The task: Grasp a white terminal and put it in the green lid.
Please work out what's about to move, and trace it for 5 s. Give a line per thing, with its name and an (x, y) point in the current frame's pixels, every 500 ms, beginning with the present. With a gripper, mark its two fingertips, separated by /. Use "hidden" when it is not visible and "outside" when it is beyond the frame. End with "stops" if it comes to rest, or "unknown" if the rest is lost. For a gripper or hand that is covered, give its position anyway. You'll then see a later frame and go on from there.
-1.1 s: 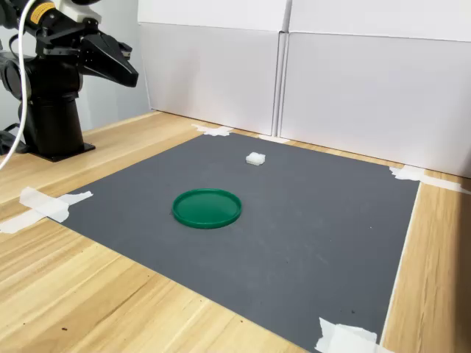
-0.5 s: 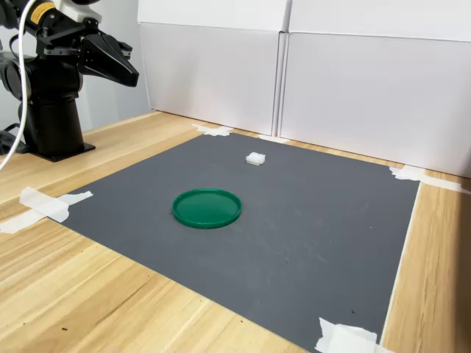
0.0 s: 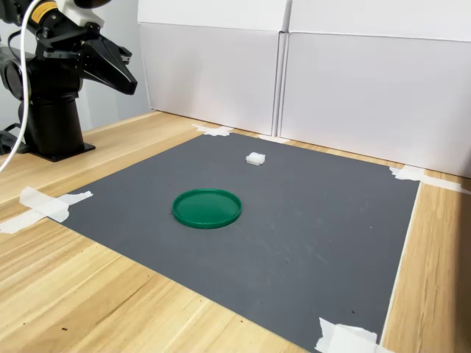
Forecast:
black robot gripper: (135, 88)/(132, 90) (146, 70)/(144, 72) (194, 45)/(196, 46) (222, 61)/(229, 62) (233, 90)/(257, 93) (240, 95)/(268, 103) (243, 115)/(270, 124) (241, 133)/(266, 144) (237, 150)/(261, 163) (243, 153)/(265, 164) (248, 154)/(262, 161)

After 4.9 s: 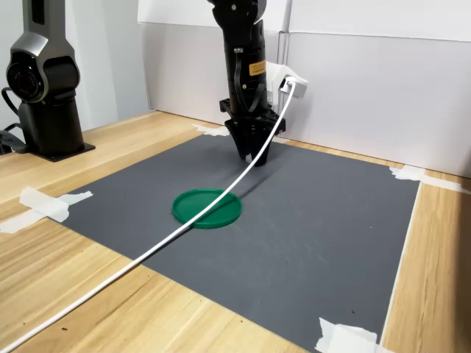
white terminal block: (254, 158) (266, 138) (250, 128) (222, 141) (205, 165) (203, 180) (199, 197) (205, 204) stops
black robot gripper: (246, 158)/(260, 165) (257, 140)/(273, 145) (242, 131)/(257, 136) (213, 143)/(226, 150) (195, 165)/(206, 174) (194, 181)/(204, 188) (191, 196)/(199, 205) (213, 175)/(224, 185) (247, 40)/(256, 43) outside (111, 43)/(116, 48)

